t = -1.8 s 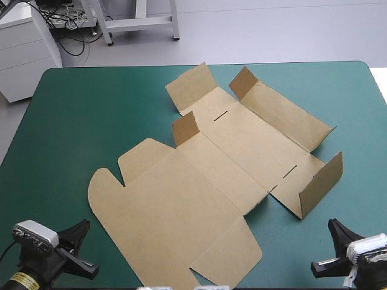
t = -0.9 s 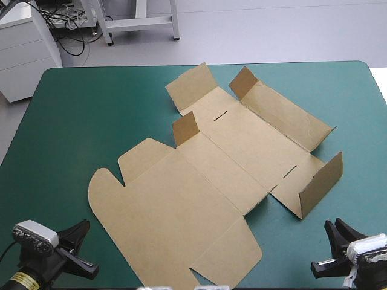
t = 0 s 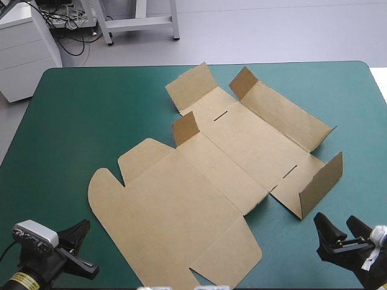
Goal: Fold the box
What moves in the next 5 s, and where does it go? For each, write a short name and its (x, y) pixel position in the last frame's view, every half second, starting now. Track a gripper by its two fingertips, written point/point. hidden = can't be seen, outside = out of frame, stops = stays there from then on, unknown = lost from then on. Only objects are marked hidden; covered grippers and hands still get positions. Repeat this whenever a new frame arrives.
brown cardboard box: (212, 180) (212, 180) (212, 180) (212, 180) (214, 185) (216, 189) (215, 194) (211, 198) (211, 202) stops
right gripper: (317, 214)/(351, 217) (287, 200)/(306, 192) (264, 194)/(273, 184) (252, 199)/(257, 198) (254, 179)/(258, 177) (256, 160)/(259, 157) (242, 149)/(244, 145) (219, 143)/(220, 139) (208, 144)/(208, 140) (210, 148)/(215, 128) (230, 122)/(246, 105)

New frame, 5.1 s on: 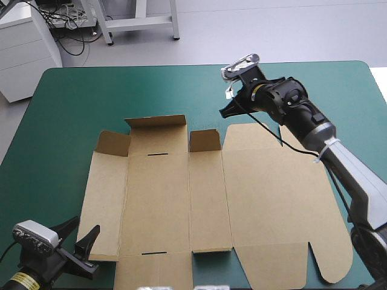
brown cardboard box: (212, 202) (212, 202) (212, 202) (212, 202) (212, 202) (212, 202) (212, 202) (212, 202) (212, 202) (213, 202) (202, 204)
left gripper: (77, 217)/(99, 227) (70, 209)/(95, 219) (55, 191)/(84, 201) (47, 179)/(78, 184) (51, 177)/(73, 185) (61, 174)/(63, 190) (81, 194)/(80, 206) (100, 212)/(95, 220) (107, 220)/(104, 222) (108, 222)/(105, 224) (96, 217)/(93, 220)
right gripper: (238, 111)/(257, 98) (262, 134)/(288, 122) (289, 170)/(317, 159) (312, 194)/(341, 187) (321, 207)/(351, 201) (322, 210)/(351, 204) (322, 210)/(351, 204) (322, 210)/(351, 204) (322, 210)/(351, 204) (322, 210)/(351, 204) (322, 213)/(351, 206)

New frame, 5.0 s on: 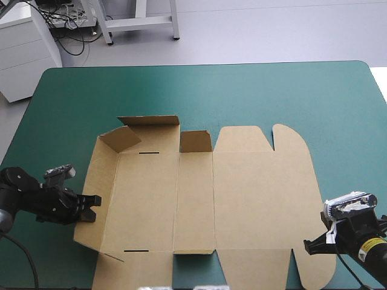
brown cardboard box: (201, 204) (172, 167) (179, 176) (186, 186) (193, 193) (200, 196) (206, 198) (208, 199) (205, 197) stops
left gripper: (95, 216)/(93, 219) (80, 166)/(77, 168) (108, 147)/(105, 147) (136, 128)/(134, 126) (157, 120)/(156, 116) (165, 128)/(165, 124) (174, 136)/(174, 132) (176, 138)/(176, 134) (174, 136)/(174, 132) stops
right gripper: (322, 213)/(351, 206) (322, 214)/(351, 207) (321, 215)/(350, 208) (319, 216)/(349, 209) (320, 216)/(350, 209) (323, 214)/(353, 210) (326, 212)/(356, 211) (316, 213)/(347, 212) (311, 203)/(341, 202) (294, 162)/(320, 160) (300, 118)/(306, 104)

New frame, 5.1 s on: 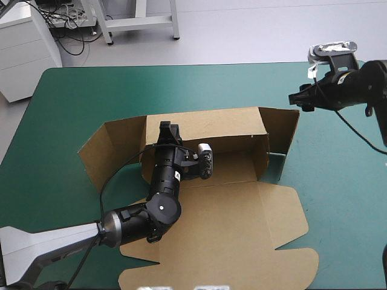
right gripper: (303, 109)/(304, 91) (294, 110)/(297, 97) (285, 111)/(289, 104) (279, 116)/(283, 113) (277, 135)/(280, 132) (271, 160)/(273, 157) (266, 159)/(267, 156) (269, 148)/(270, 144) (282, 106)/(284, 103) (285, 89)/(287, 86) (280, 106)/(282, 103)

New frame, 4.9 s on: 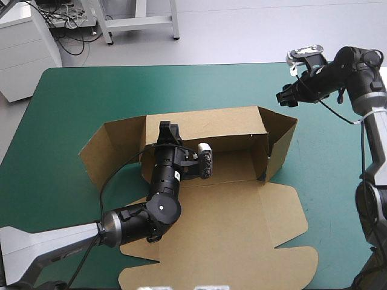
brown cardboard box: (203, 196) (203, 196) (198, 197) (197, 197) (197, 196) (197, 196) (197, 196) (195, 196) (195, 196) (197, 196) (199, 197)
left gripper: (171, 136)/(171, 132) (171, 136)/(171, 132) (172, 136)/(172, 132) (171, 136)/(171, 131) (171, 135)/(171, 131) (171, 135)/(171, 131) (171, 135)/(171, 131) (171, 135)/(171, 131) (171, 135)/(171, 131) (171, 141)/(172, 128) (171, 147)/(173, 124)
right gripper: (281, 103)/(283, 100) (276, 123)/(279, 120) (273, 146)/(275, 142) (273, 146)/(275, 143) (272, 153)/(274, 149) (267, 163)/(268, 160) (258, 164)/(259, 161) (253, 159)/(255, 155) (244, 149)/(264, 140) (248, 146)/(261, 140) (251, 144)/(258, 140)

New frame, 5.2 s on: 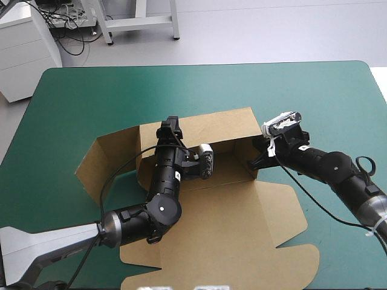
brown cardboard box: (200, 197) (210, 187) (212, 180) (211, 180) (210, 183) (208, 184) (206, 184) (205, 184) (209, 192) (214, 200) (217, 205)
left gripper: (171, 149)/(173, 123) (183, 158)/(186, 132) (191, 166)/(194, 147) (164, 147)/(166, 133) (115, 112)/(116, 99) (94, 117)/(96, 105) (81, 132)/(84, 120) (69, 147)/(73, 135) (71, 148)/(73, 136) stops
right gripper: (253, 143)/(257, 140) (256, 125)/(260, 121) (254, 114)/(258, 111) (253, 114)/(256, 111) (251, 116)/(255, 113) (254, 114)/(258, 111) (258, 112)/(262, 108) (261, 110)/(265, 106) (259, 117)/(263, 114) (257, 125)/(261, 123) (256, 129)/(259, 127)

